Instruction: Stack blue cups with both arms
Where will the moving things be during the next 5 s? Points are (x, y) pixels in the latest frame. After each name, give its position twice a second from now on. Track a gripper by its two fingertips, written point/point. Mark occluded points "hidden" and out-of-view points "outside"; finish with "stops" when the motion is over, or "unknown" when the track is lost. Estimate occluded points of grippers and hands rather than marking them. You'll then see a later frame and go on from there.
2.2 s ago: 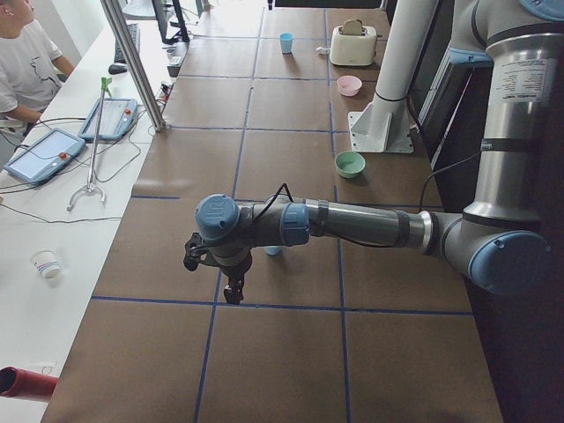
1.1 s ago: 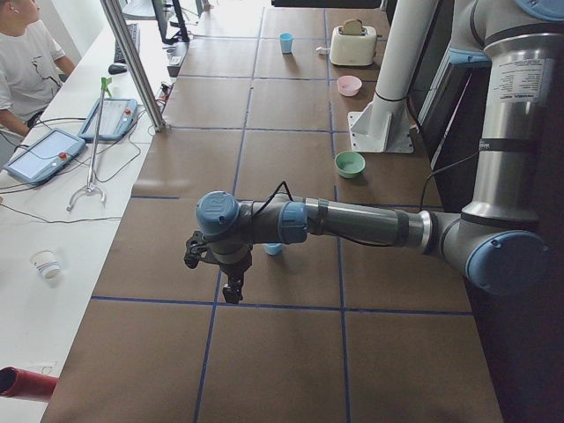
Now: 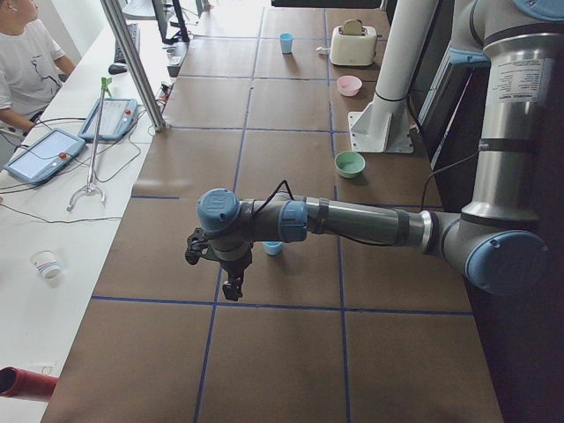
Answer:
blue cup: (272, 242) (272, 242) (272, 242) (272, 241) (272, 239) (260, 207) (261, 149) (270, 122) (276, 121) stops
robot's left gripper: (240, 294)/(249, 264) (244, 273)/(250, 246) (260, 261)/(263, 236) (273, 260)/(275, 236) (277, 258)/(278, 241) (259, 219)/(259, 218) (262, 149)/(262, 149) (273, 123)/(273, 123) (277, 126)/(277, 125) (278, 127)/(278, 124) (271, 122)/(272, 105)
robot's right gripper: (273, 8)/(272, 1) (273, 9)/(272, 2) (274, 12)/(273, 6) (275, 16)/(274, 10) (276, 18)/(274, 12) stops

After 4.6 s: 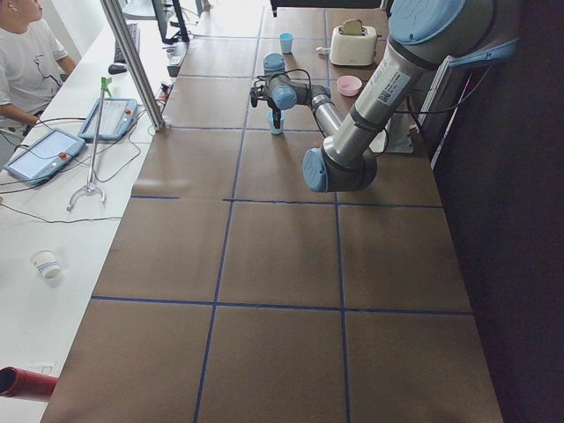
blue cup: (286, 43) (286, 43) (286, 43) (286, 43) (285, 47) (280, 58) (275, 68) (274, 79) (276, 91) (278, 102) (277, 110)
robot's left gripper: (278, 127)/(278, 121) (266, 120)/(266, 102) (256, 118)/(256, 99) (256, 117)/(255, 98) (256, 117)/(256, 97) (253, 123)/(253, 103) (248, 150)/(250, 129) (248, 165)/(251, 143) stops
robot's right gripper: (275, 19)/(273, 13) (278, 24)/(277, 17) (282, 36)/(282, 29) (284, 39)/(284, 33) (286, 43)/(286, 40) (283, 41)/(283, 41) (277, 59)/(277, 59) (278, 85)/(278, 84) (280, 95)/(280, 95) (281, 100)/(281, 100) (281, 102)/(281, 101)

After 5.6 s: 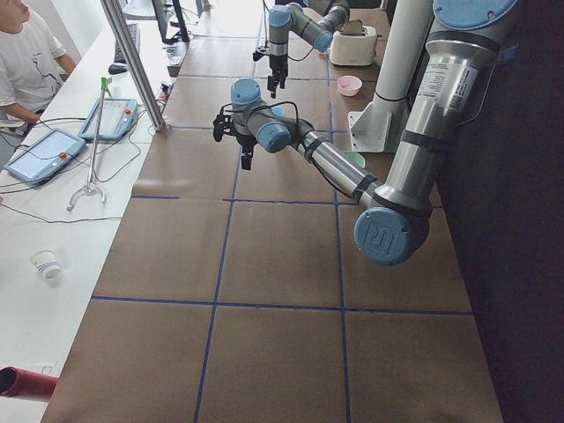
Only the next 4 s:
robot's left gripper: (248, 170)/(251, 148) (233, 213)/(242, 191) (213, 294)/(228, 266) (210, 298)/(219, 266) (213, 295)/(222, 264) (218, 297)/(228, 266) (233, 302)/(242, 270) (239, 309)/(248, 278) (237, 312)/(246, 280)
robot's right gripper: (274, 98)/(282, 90) (268, 67)/(271, 57) (272, 25)/(272, 18) (285, 15)/(283, 8) stops

